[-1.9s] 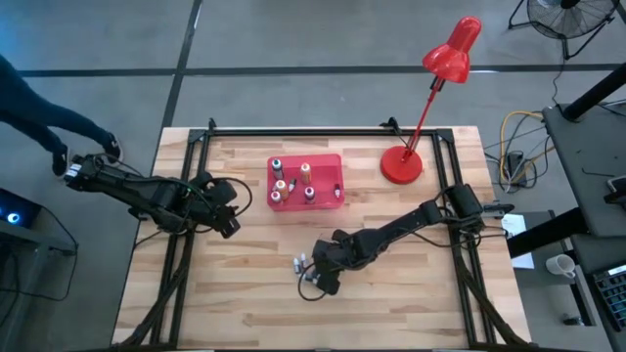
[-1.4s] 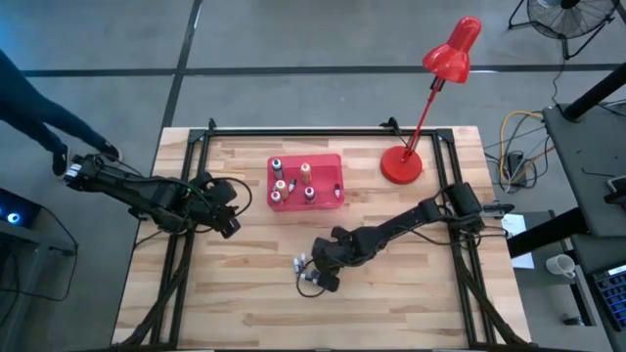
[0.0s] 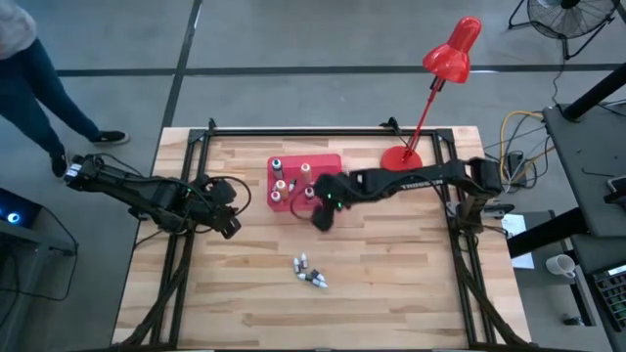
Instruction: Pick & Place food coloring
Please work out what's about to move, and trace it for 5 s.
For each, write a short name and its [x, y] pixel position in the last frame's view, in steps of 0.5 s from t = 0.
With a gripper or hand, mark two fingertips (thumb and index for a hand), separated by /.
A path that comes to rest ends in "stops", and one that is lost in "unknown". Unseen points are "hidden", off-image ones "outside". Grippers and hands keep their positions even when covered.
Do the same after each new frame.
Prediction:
small dark food coloring bottle: [318, 276] hidden hidden hidden hidden hidden hidden hidden hidden [323, 198] [323, 198]
person's hand: outside [47, 28]/[54, 38] [113, 21]/[120, 27] outside outside outside outside outside outside outside [278, 1]/[272, 5]
robot's right gripper: [314, 210]/[321, 199] [316, 265]/[319, 252] [317, 274]/[323, 263] [312, 273]/[316, 263] [315, 279]/[319, 268] [318, 275]/[321, 266] [313, 246]/[315, 243] [326, 186]/[329, 183] [317, 192]/[324, 183] [317, 264]/[317, 252] [307, 275]/[311, 266]

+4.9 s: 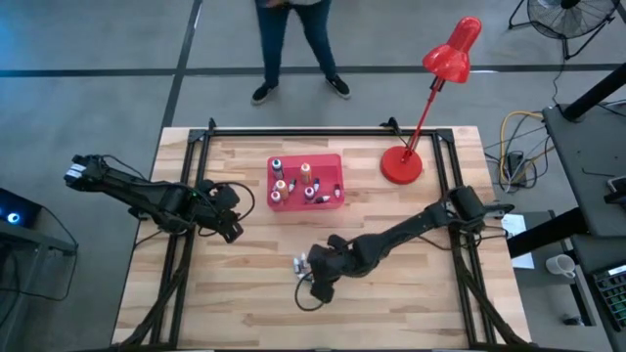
person's hand: [278, 1]/[272, 5] outside outside [109, 268]/[104, 282] outside outside outside outside outside outside outside
robot's right gripper: [314, 276]/[317, 266] [305, 269]/[308, 259] [313, 289]/[313, 275] [319, 289]/[319, 277] [318, 276]/[319, 273] [326, 192]/[330, 189] [313, 203]/[320, 191] [306, 277]/[305, 263] [305, 286]/[306, 273] [307, 281]/[307, 276] [322, 220]/[324, 218]

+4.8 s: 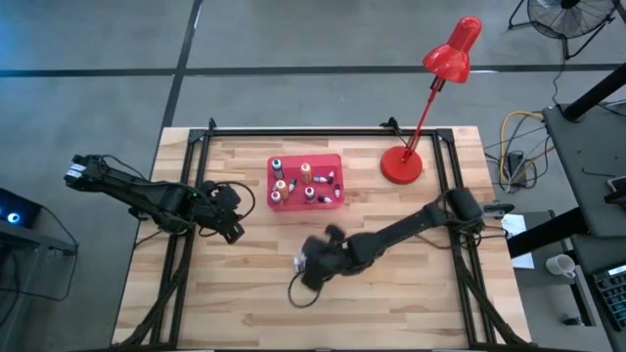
small brown food coloring bottle: hidden hidden hidden [482, 283] [413, 277] [413, 294] hidden hidden hidden hidden hidden
robot's right gripper: [308, 258]/[309, 256] [330, 192]/[333, 190] [330, 196]/[332, 193] [327, 193]/[332, 184] [337, 244]/[336, 233] [380, 278]/[380, 264] [405, 311]/[405, 287] [413, 312]/[415, 290] [415, 301]/[415, 290] [367, 282]/[368, 279] [326, 190]/[329, 187]

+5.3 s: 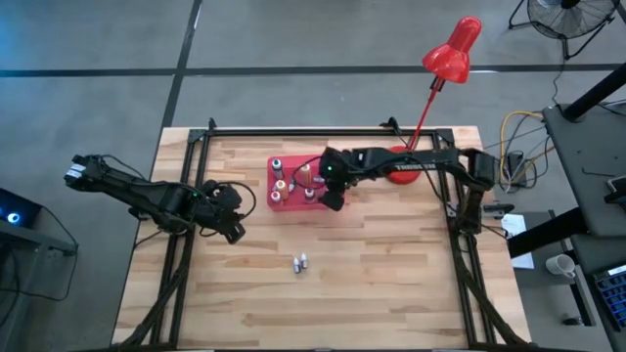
small food coloring bottle: [304, 261] [304, 261] hidden hidden hidden hidden hidden hidden hidden hidden [324, 194]
robot's left gripper: [241, 208]/[244, 214] [241, 208]/[244, 214] [241, 207]/[244, 212] [241, 207]/[244, 213] [240, 212]/[244, 218] [240, 212]/[244, 218] [240, 212]/[244, 217] [240, 211]/[244, 217] [240, 211]/[244, 217] [272, 229]/[272, 237] [286, 260]/[283, 266]
robot's right gripper: [328, 189]/[329, 186] [328, 195]/[329, 190] [319, 210]/[321, 199] [312, 260]/[305, 249] [305, 267]/[297, 260] [310, 266]/[304, 261] [313, 268]/[309, 264] [313, 192]/[314, 188] [318, 191]/[323, 184] [323, 230]/[327, 221] [336, 244]/[342, 234]

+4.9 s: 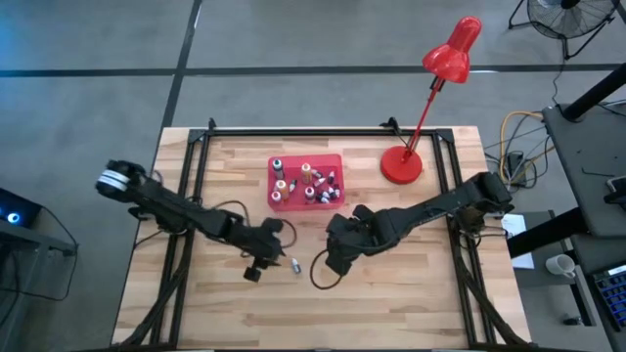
small teal food coloring bottle: [296, 265] [297, 265] [297, 266] hidden hidden hidden [291, 181] stops
robot's left gripper: [284, 257]/[281, 264] [302, 262]/[298, 268] [299, 265]/[296, 270] [298, 238]/[298, 239] [294, 168]/[295, 169] [288, 172]/[290, 177] [303, 132]/[307, 138] [283, 176]/[283, 181] [257, 187]/[256, 192] [251, 201]/[250, 206] [252, 209]/[251, 214]
robot's right gripper: [335, 244]/[341, 234] [341, 244]/[346, 233] [349, 243]/[354, 233] [350, 221]/[354, 213] [370, 190]/[373, 185] [369, 185]/[372, 181] [366, 181]/[370, 177] [359, 214]/[359, 209] [390, 207]/[389, 202] [393, 207]/[392, 202] [388, 217]/[388, 212]

